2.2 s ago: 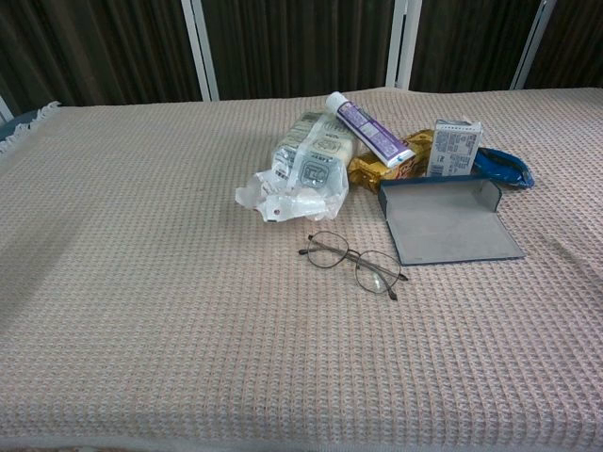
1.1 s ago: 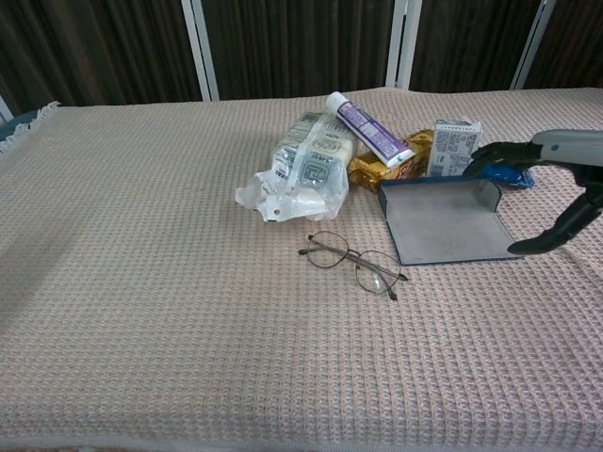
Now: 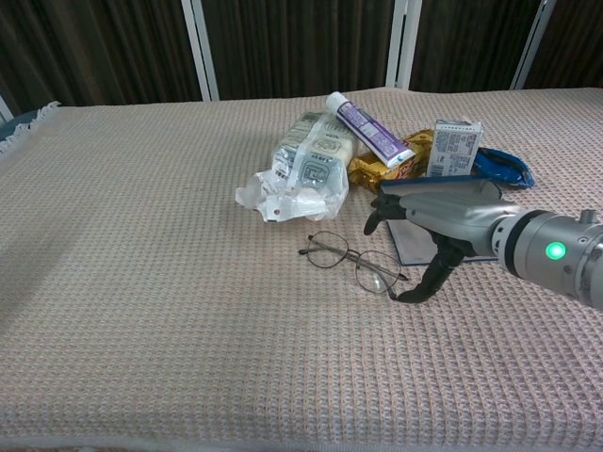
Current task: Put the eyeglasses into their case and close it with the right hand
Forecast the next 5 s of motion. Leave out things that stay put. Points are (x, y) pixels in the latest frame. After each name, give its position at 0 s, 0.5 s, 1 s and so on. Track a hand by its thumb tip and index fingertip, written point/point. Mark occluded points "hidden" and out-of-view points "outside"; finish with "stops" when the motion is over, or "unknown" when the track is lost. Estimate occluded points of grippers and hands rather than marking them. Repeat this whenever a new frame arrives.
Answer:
wire-rimmed eyeglasses: (353, 263) (343, 256) (338, 254) (338, 253) (338, 253) (343, 255) (345, 252) (385, 226) (434, 200) (465, 199) (444, 204)
five-fingered robot hand: (398, 299)/(367, 233) (388, 287)/(367, 228) (397, 268)/(373, 214) (370, 259)/(352, 222) (348, 260)/(338, 240) (349, 260)/(344, 254) (351, 252)/(345, 248) (389, 225)/(383, 219) (436, 199)/(430, 192) (467, 197)/(461, 191) (448, 201)/(440, 191)

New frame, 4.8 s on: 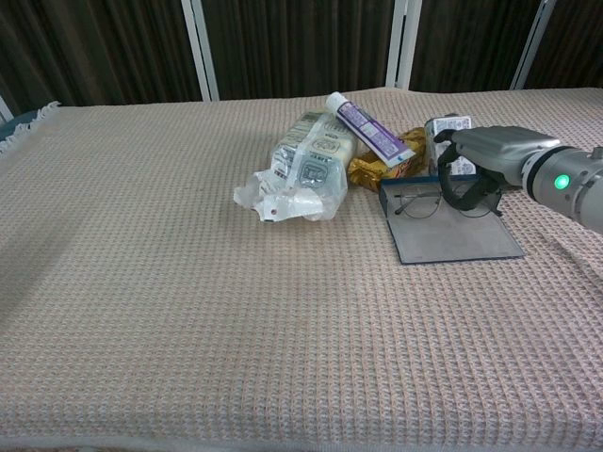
wire-rimmed eyeglasses: (448, 201) (439, 209) (439, 209) (439, 209) (438, 207) (435, 204) (434, 202) stops
five-fingered robot hand: (453, 201)/(447, 194) (439, 202)/(430, 186) (453, 204)/(432, 153) (448, 216)/(423, 156) (445, 218)/(420, 156) (438, 211)/(415, 149) (435, 205)/(413, 140) (475, 220)/(442, 153) (496, 267)/(476, 224) (483, 272)/(469, 235) (477, 259)/(466, 230)

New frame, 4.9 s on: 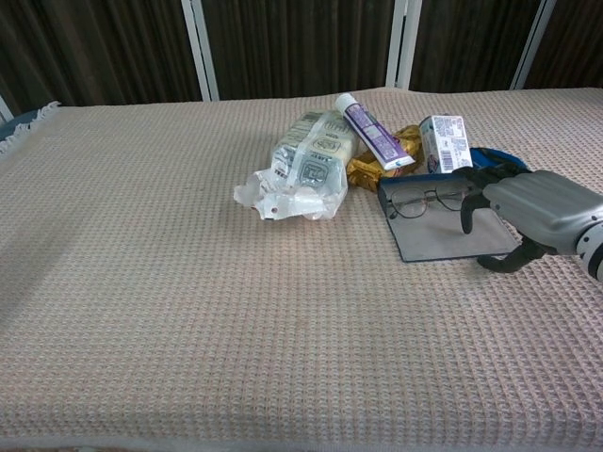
wire-rimmed eyeglasses: (432, 201) (429, 197) (424, 190) (424, 191) (427, 194) (445, 214) (464, 240) hidden hidden hidden hidden
dark blue glasses case: (447, 217) (442, 210) (435, 196) (432, 191) (435, 194) (456, 217) (481, 237) stops
five-fingered robot hand: (478, 260)/(467, 233) (473, 251)/(462, 220) (465, 228)/(458, 207) (451, 216)/(449, 203) (456, 213)/(454, 205) (478, 233)/(476, 225) (504, 242)/(500, 233) (493, 217)/(487, 208) (500, 206)/(483, 198) (505, 228)/(478, 185) (496, 245)/(467, 195)

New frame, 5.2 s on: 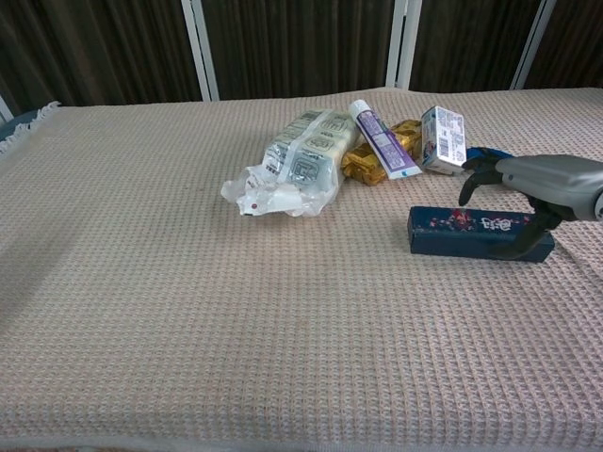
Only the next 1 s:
five-fingered robot hand: (488, 251)/(462, 204) (484, 253)/(465, 216) (488, 248)/(457, 175)

